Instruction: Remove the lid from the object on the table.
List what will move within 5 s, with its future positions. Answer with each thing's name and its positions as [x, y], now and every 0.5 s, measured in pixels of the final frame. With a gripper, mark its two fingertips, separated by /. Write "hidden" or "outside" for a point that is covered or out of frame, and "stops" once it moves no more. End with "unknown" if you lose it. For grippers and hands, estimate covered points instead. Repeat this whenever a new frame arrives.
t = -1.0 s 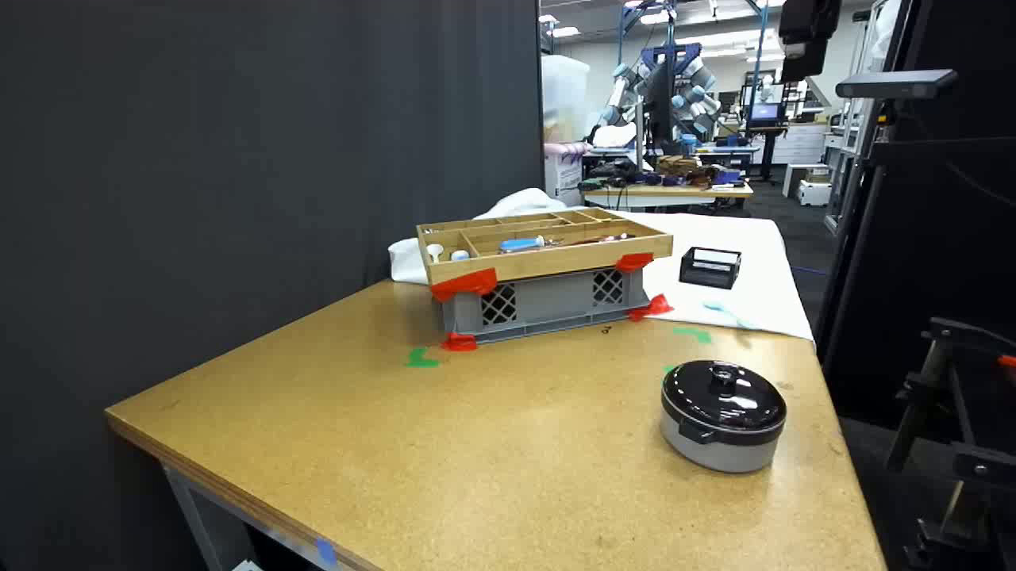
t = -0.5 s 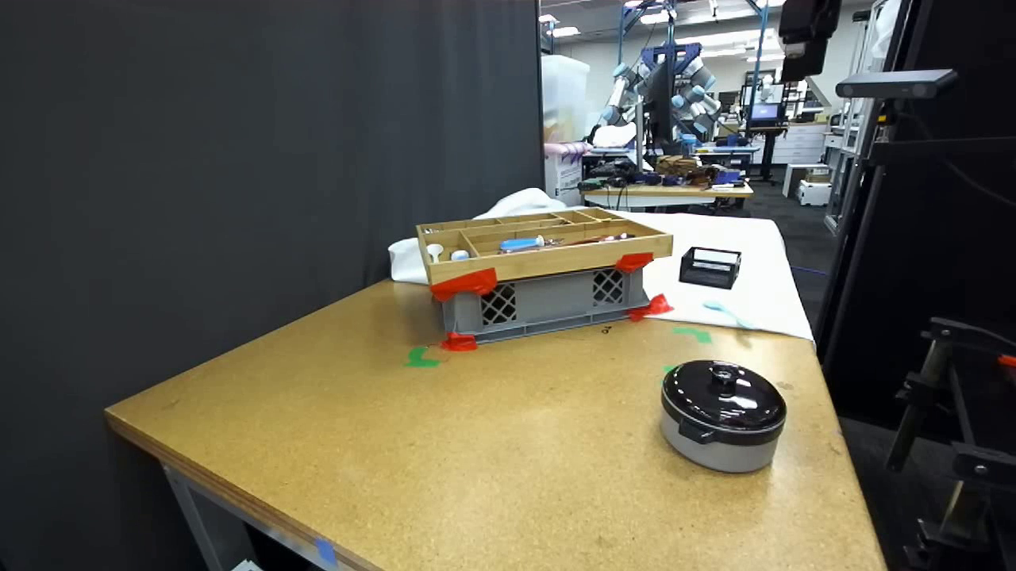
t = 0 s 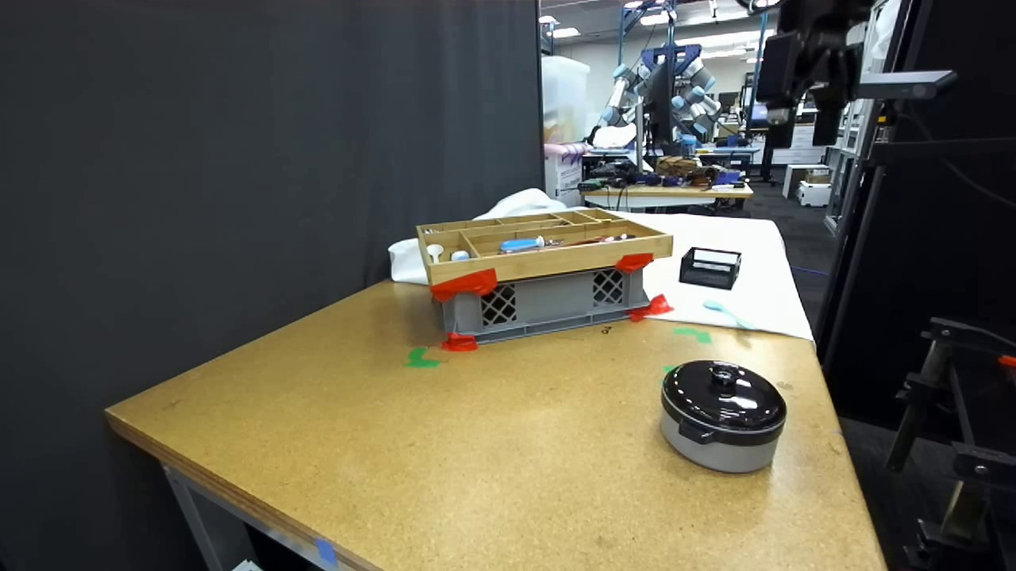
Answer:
black glossy pot lid: [724, 393] [724, 393] [724, 393] [720, 394] [713, 396] [706, 389] [700, 373] [657, 313] [616, 307] [598, 374] [580, 441]
black robot gripper: [778, 147]/[824, 144] [725, 225]/[801, 230] [706, 289]/[794, 292] [696, 332]/[777, 336] [687, 364]/[753, 372] [682, 372]/[733, 382] [680, 352]/[719, 361] [641, 292]/[673, 299] [596, 285]/[630, 285] [568, 348]/[608, 333] [540, 410]/[586, 382]

